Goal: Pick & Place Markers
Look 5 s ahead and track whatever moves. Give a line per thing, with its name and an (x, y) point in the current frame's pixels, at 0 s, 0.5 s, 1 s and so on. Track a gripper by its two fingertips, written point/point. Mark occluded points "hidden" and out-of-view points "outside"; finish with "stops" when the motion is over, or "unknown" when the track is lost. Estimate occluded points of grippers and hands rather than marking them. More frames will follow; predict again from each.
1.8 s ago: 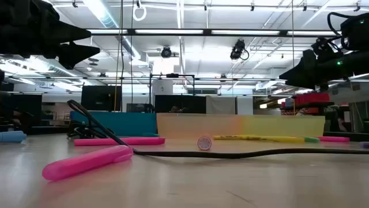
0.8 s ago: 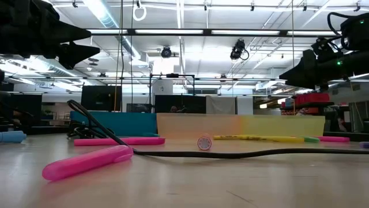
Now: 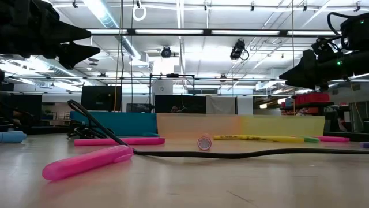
robot's left gripper: (100, 52)/(91, 36) (100, 52)/(91, 36) (100, 52)/(91, 36) (100, 52)/(91, 36) (100, 51)/(91, 35) (100, 51)/(91, 34) (97, 33)/(87, 14) (99, 9)/outside (91, 8)/outside outside outside

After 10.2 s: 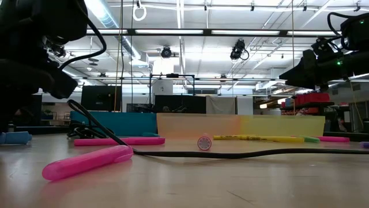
light blue marker: (12, 138) (13, 108) (14, 85) hidden hidden hidden (80, 37) (95, 66) (101, 78) (118, 79) (121, 82)
robot's left gripper: outside outside outside outside outside outside (90, 43)/(88, 39) (102, 71)/(101, 69) (107, 82)/(107, 81) (124, 82)/(124, 81) (126, 83)/(125, 82)

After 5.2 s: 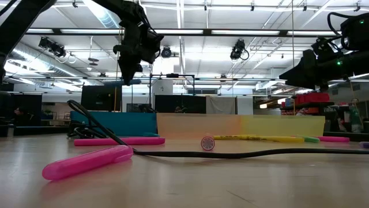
light blue marker: (122, 83) (119, 102) hidden hidden hidden hidden hidden hidden hidden hidden hidden
robot's left gripper: (128, 85)/(127, 84) (125, 104)/(124, 104) (124, 116)/(123, 116) (120, 131)/(120, 130) (122, 132)/(120, 130) (124, 132)/(121, 130) (125, 129)/(124, 128) (129, 107)/(131, 104) (121, 89)/(127, 84) (116, 76)/(122, 70) (114, 72)/(122, 67)

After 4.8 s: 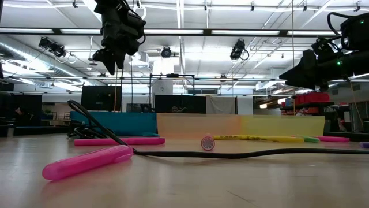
robot's left gripper: (113, 74)/(121, 68) (111, 66)/(121, 60) (97, 52)/(108, 45) (65, 33)/(78, 25) (15, 8)/outside outside outside outside outside outside outside

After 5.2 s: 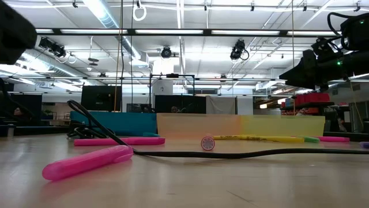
teal marker: hidden hidden hidden hidden hidden (12, 47) (51, 1) hidden hidden (77, 10) (87, 23)
robot's left gripper: outside outside outside outside outside outside outside outside outside (69, 16)/(67, 9) (104, 41)/(103, 36)

